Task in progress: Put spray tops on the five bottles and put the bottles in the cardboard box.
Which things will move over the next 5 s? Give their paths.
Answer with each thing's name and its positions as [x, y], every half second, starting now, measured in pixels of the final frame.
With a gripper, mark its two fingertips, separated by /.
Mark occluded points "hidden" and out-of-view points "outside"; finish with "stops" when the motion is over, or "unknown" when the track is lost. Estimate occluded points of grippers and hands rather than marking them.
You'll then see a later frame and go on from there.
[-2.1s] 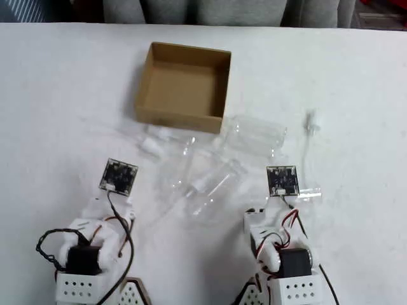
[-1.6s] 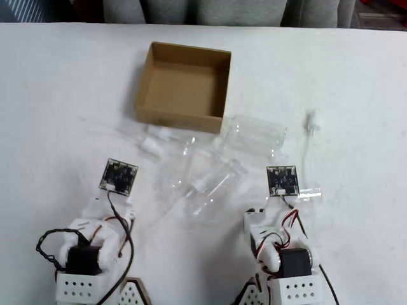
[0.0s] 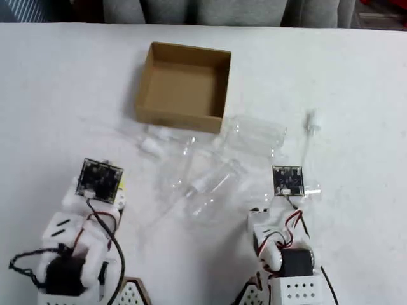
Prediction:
clear plastic bottle: [287, 196] [287, 194] [287, 194] [287, 194] [287, 194] [286, 192] [285, 191] [283, 178] stops
left gripper: [106, 163]/[113, 165] [105, 149]/[113, 150] [99, 163]/[114, 159] [100, 174]/[131, 169] [101, 179]/[128, 171] [103, 176]/[126, 174] [104, 174]/[123, 175] stops
right gripper: [275, 210]/[283, 210] [276, 209]/[284, 209] [276, 209]/[284, 209] [276, 209]/[284, 209] [276, 209]/[284, 209] [282, 207]/[290, 207] [282, 207]/[289, 205] [282, 207]/[289, 205] [298, 202]/[306, 201] [300, 189]/[307, 188] [289, 179]/[297, 176]

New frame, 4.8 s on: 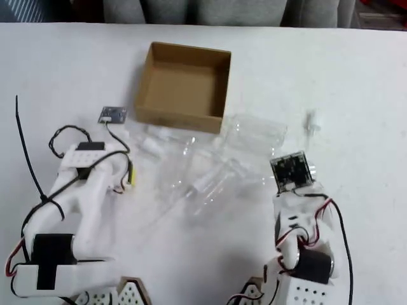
clear plastic bottle: [283, 178] [283, 178] [283, 178] [283, 178] [282, 176] [281, 172] [280, 168] stops
right gripper: [289, 179]/[297, 177] [289, 178]/[296, 175] [292, 196]/[297, 191] [288, 205]/[290, 197] [284, 207]/[284, 198] [281, 199]/[281, 191] [278, 191]/[277, 184] [280, 186]/[279, 179] [288, 186]/[287, 178] [291, 187]/[290, 179] [294, 188]/[293, 181]

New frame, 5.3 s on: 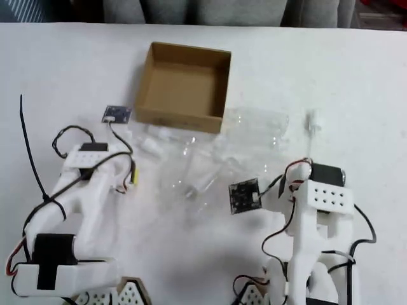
clear plastic bottle: [282, 165] [282, 165] [279, 163] [265, 151] [255, 143] [252, 143] [251, 143] stops
right gripper: [296, 189]/[295, 182] [290, 190]/[288, 182] [286, 183]/[284, 175] [282, 166]/[282, 159] [281, 156]/[280, 148] [303, 161]/[307, 153] [340, 173]/[352, 164] [378, 184]/[397, 174] [386, 189]/[406, 175] [388, 191]/[406, 173] [385, 190]/[404, 170]

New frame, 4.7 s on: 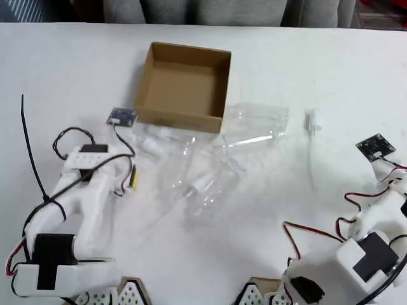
clear plastic bottle: hidden hidden hidden hidden hidden [261, 92] [223, 121] [190, 149] [179, 163] [176, 165] [173, 167]
left gripper: [108, 175]/[122, 179] [108, 175]/[122, 179] [108, 175]/[122, 179] [108, 175]/[122, 179] [108, 175]/[122, 179] [108, 175]/[122, 179] [107, 174]/[120, 177] [106, 151]/[119, 153] [106, 96]/[121, 97] [91, 94]/[116, 90] [76, 92]/[111, 83]
right gripper: [387, 191]/[406, 171] [383, 190]/[403, 169] [382, 188]/[402, 168] [376, 161]/[402, 150] [322, 124]/[350, 118] [256, 86]/[286, 83] [202, 111]/[230, 100] [167, 143]/[192, 125] [155, 161]/[179, 142] [152, 163]/[176, 144] [150, 165]/[172, 145]

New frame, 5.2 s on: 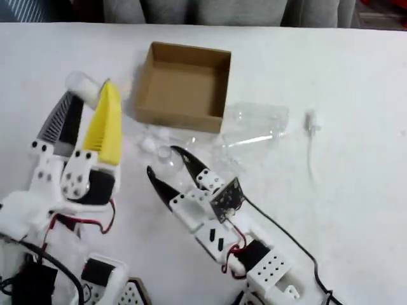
clear plastic bottle: [172, 168] [172, 168] [172, 168] [172, 168] [172, 169] [173, 169] [173, 169] [181, 164] [196, 148] [199, 120] [170, 102]
white spray top: [92, 94] [110, 92] [140, 116] [152, 132] [158, 140] [161, 144] [164, 149] [174, 142] [196, 124] [206, 95] [176, 71]
left gripper: [70, 91]/[109, 80] [89, 86]/[123, 77] [125, 108]/[154, 106] [139, 124]/[166, 124] [148, 131]/[172, 133] [151, 134]/[182, 142] [153, 137]/[192, 152] [137, 143]/[179, 160] [131, 153]/[142, 155] [153, 164]/[157, 166] [158, 160]/[162, 162]
right gripper: [149, 166]/[171, 146] [149, 166]/[171, 146] [149, 166]/[171, 146] [149, 166]/[171, 146] [149, 167]/[171, 147] [149, 167]/[172, 148] [149, 168]/[173, 148] [158, 160]/[184, 142] [176, 141]/[206, 129] [181, 110]/[214, 100] [152, 92]/[182, 84]

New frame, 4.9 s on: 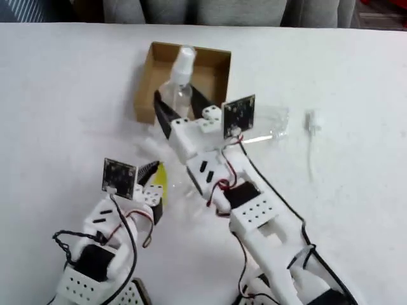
clear plastic bottle: [174, 102] [158, 106] [174, 108] [205, 87] [184, 106] [181, 114] [178, 111] [172, 128] [183, 132] [216, 106] [232, 78]
white spray top: [182, 70] [162, 75] [182, 81] [218, 58] [192, 78] [188, 87] [186, 84] [185, 113] [198, 126] [232, 99] [247, 69]
left gripper: [158, 161]/[162, 163] [159, 159]/[163, 161] [155, 157]/[159, 159] [138, 154]/[142, 155] [155, 159]/[159, 161] [161, 161]/[166, 163] [164, 163]/[169, 165] [167, 166]/[172, 169] [157, 162]/[162, 164] [139, 155]/[144, 156] [130, 152]/[135, 153]
right gripper: [156, 90]/[187, 83] [139, 98]/[168, 90] [157, 100]/[187, 94] [191, 73]/[221, 70] [167, 96]/[197, 92] [164, 107]/[195, 103] [161, 104]/[193, 100] [155, 123]/[189, 119] [167, 126]/[202, 124] [202, 110]/[233, 107] [218, 89]/[245, 85]

